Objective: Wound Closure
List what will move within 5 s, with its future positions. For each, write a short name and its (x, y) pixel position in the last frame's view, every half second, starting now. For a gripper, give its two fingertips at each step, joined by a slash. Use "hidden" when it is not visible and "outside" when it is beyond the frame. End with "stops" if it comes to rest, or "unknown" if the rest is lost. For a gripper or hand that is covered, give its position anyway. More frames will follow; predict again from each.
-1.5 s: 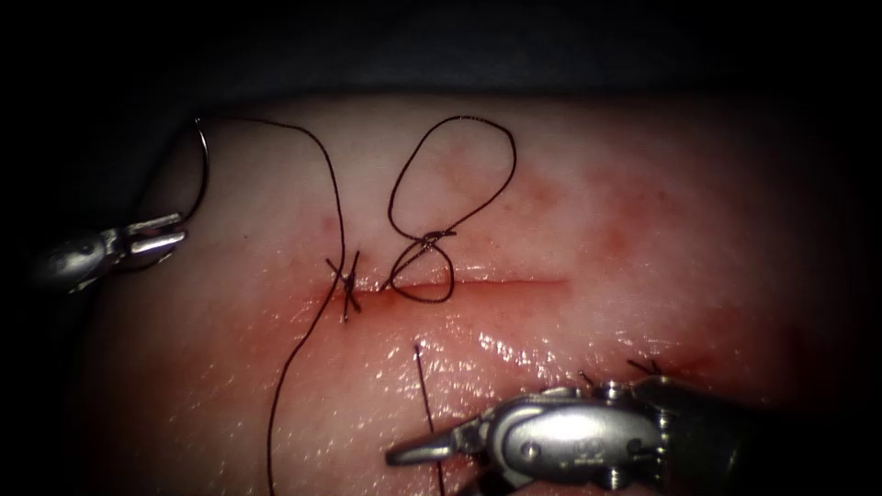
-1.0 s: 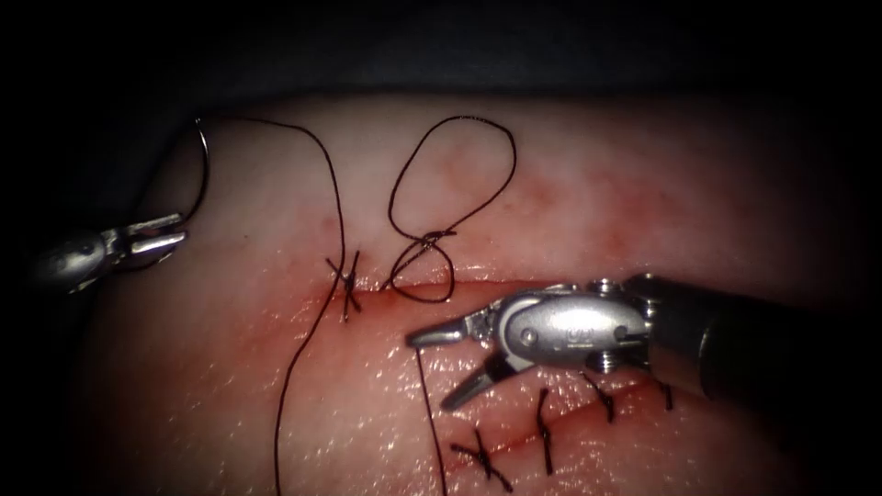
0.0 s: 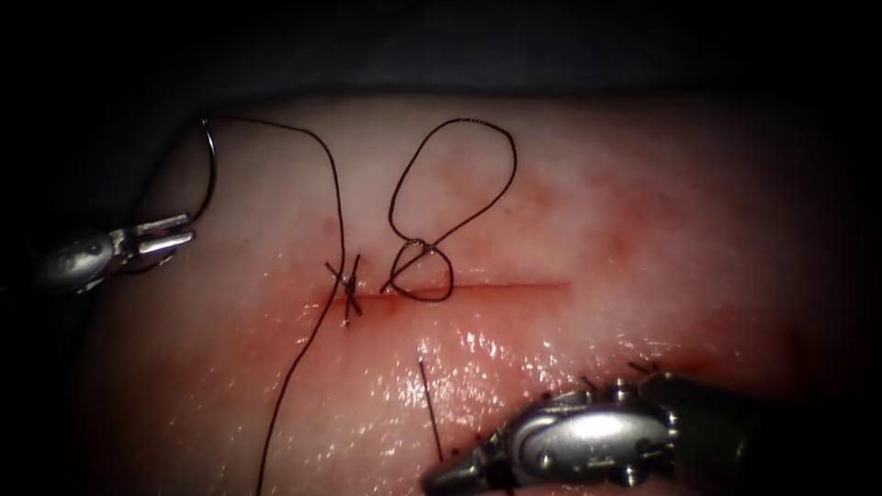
black suture thread: (375, 262) (372, 263) (368, 264) (365, 265) (359, 268) (354, 271) (350, 273) (350, 273) (347, 276) (342, 282) (340, 287)
right gripper: (422, 481)/(426, 490) (413, 430)/(428, 456) (403, 379)/(430, 421) (394, 328)/(433, 386) (429, 393)/(461, 428) (464, 457)/(490, 471) (434, 468)/(482, 494) (412, 343)/(452, 398) (402, 383)/(425, 420) (424, 473)/(432, 486) (421, 418)/(447, 454)

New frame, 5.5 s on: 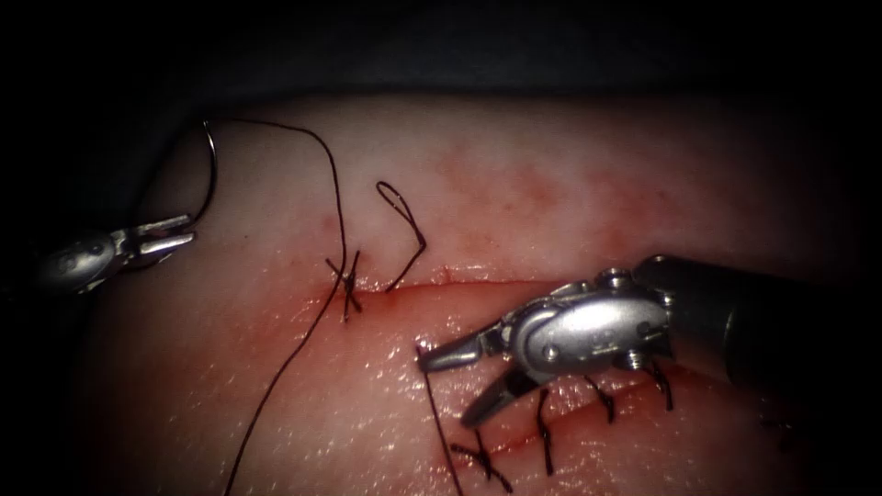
right gripper: (419, 364)/(463, 423) (406, 375)/(419, 397) (407, 414)/(433, 444) (414, 412)/(458, 463) (419, 251)/(455, 320) (387, 223)/(420, 286) (372, 253)/(404, 304) (381, 268)/(385, 277) (396, 197)/(404, 206) (436, 121)/(453, 127) (475, 45)/(501, 48)

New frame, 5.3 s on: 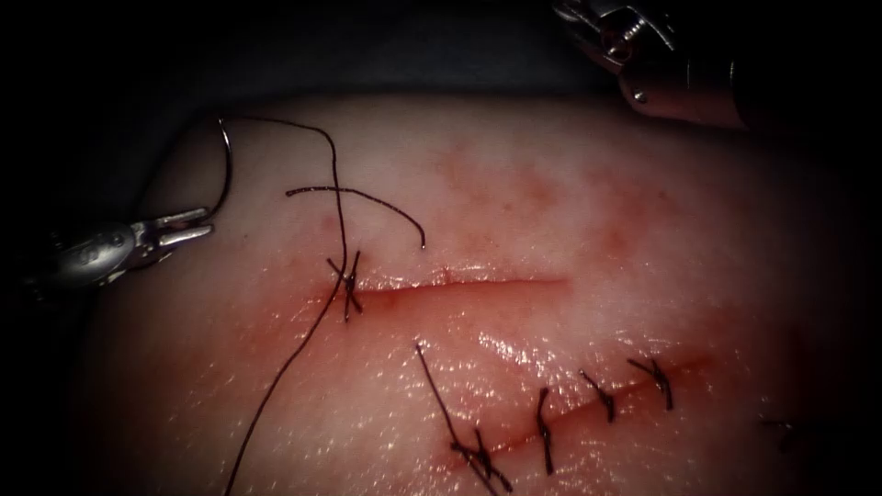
curved suture needle: (225, 174) (213, 182) stops
left gripper: (207, 211)/(212, 229) (146, 254)/(183, 300) (119, 283)/(149, 362) (314, 376)/(323, 469) (413, 411)/(418, 479) (476, 427)/(480, 462) (480, 387)/(482, 402) (456, 384)/(459, 400) (452, 402)/(453, 419) (447, 373)/(449, 449) (452, 364)/(450, 475)
right gripper: (499, 0)/(531, 0) (472, 10)/(514, 0) (477, 123)/(495, 65) (512, 250)/(513, 175) (521, 284)/(519, 208) (523, 299)/(519, 222) (491, 351)/(480, 269) (408, 390)/(380, 314) (356, 405)/(324, 329) (369, 338)/(352, 298) (382, 280)/(377, 268)

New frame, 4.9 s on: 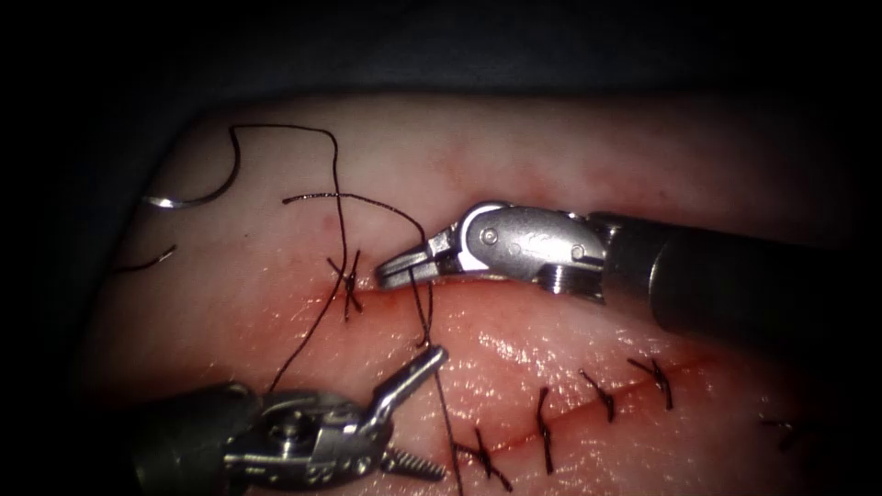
black suture thread: (347, 292) (351, 291) (351, 291) (351, 291) (325, 291) (299, 292) (299, 289) (314, 281) (323, 285) (331, 289) (331, 291)
left gripper: (444, 350)/(445, 474) (484, 420)/(469, 479) (496, 481)/(496, 493) (466, 494)/(466, 494) (336, 445)/(337, 452) (205, 394)/(208, 408) (214, 384)/(216, 400) (276, 317)/(278, 331) (318, 331)/(319, 346) (359, 346)/(360, 361) (356, 331)/(354, 346)
right gripper: (379, 285)/(375, 273) (393, 259)/(387, 247) (390, 254)/(386, 241) (391, 258)/(386, 244) (427, 302)/(416, 249) (463, 346)/(445, 255) (411, 233)/(405, 219) (358, 267)/(353, 252) (345, 295)/(337, 255) (332, 322)/(322, 258) (348, 349)/(323, 285)

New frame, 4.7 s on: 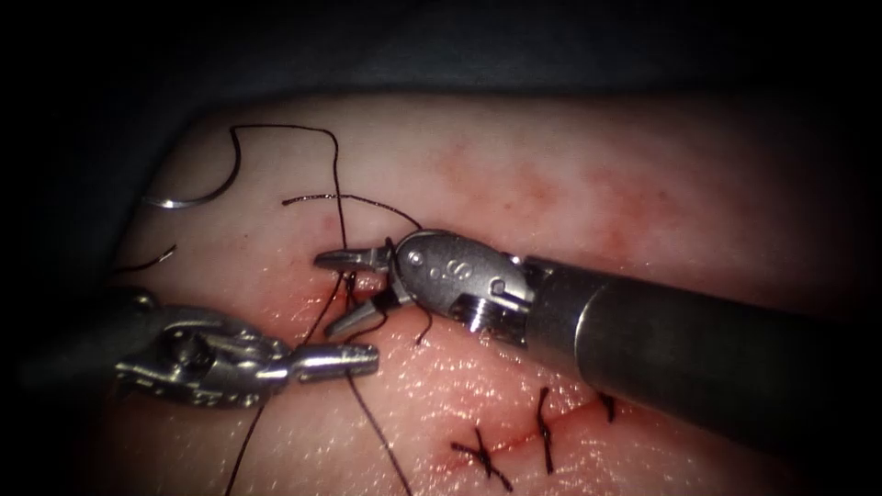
left gripper: (376, 351)/(376, 366) (342, 317)/(339, 332) (342, 274)/(339, 288) (352, 293)/(350, 307) (362, 313)/(360, 326) (372, 332)/(371, 344) (376, 320)/(377, 332) (380, 309)/(382, 320) (375, 291)/(379, 303) (365, 274)/(369, 288) (368, 282)/(371, 296)
right gripper: (327, 333)/(316, 259) (362, 360)/(328, 302) (384, 378)/(342, 332) (370, 339)/(340, 304) (356, 300)/(339, 275) (342, 262)/(338, 247) (325, 265)/(331, 229) (309, 268)/(324, 212) (294, 258)/(315, 191) (292, 227)/(311, 171) (309, 181)/(320, 158)

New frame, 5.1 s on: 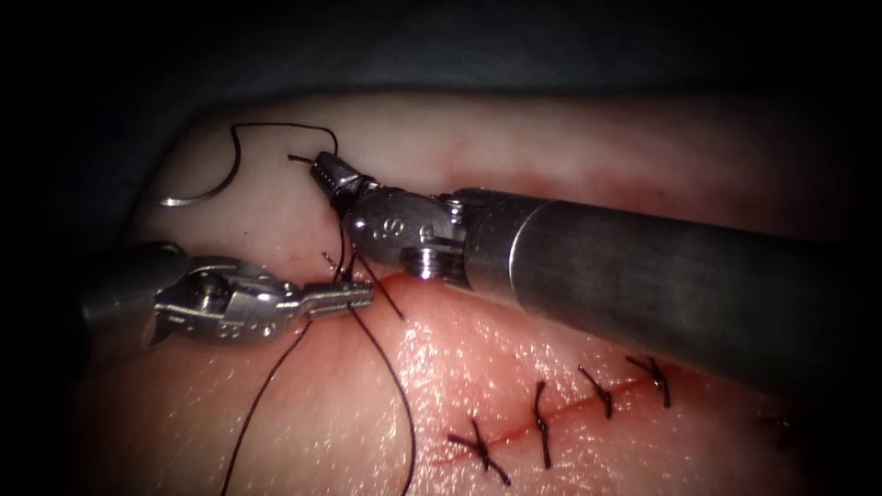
black suture thread: (332, 282) (328, 282) (320, 292) (323, 287) (325, 282) (327, 269) (333, 266) (336, 263) (339, 260) (336, 265) (324, 282)
left gripper: (369, 287)/(372, 300) (350, 276)/(351, 289) (314, 198)/(316, 214) (331, 154)/(332, 169) (349, 109)/(349, 124) (324, 52)/(325, 66) (365, 37)/(365, 51) (372, 28)/(372, 41) (378, 19)/(379, 32) (363, 51)/(363, 63) (317, 143)/(314, 156)
right gripper: (313, 168)/(321, 156) (325, 182)/(333, 168) (368, 278)/(376, 263) (387, 292)/(395, 277) (405, 306)/(413, 291) (405, 389)/(415, 373) (387, 386)/(397, 369) (386, 391)/(396, 376) (385, 396)/(395, 382) (391, 416)/(401, 387) (408, 456)/(419, 392)

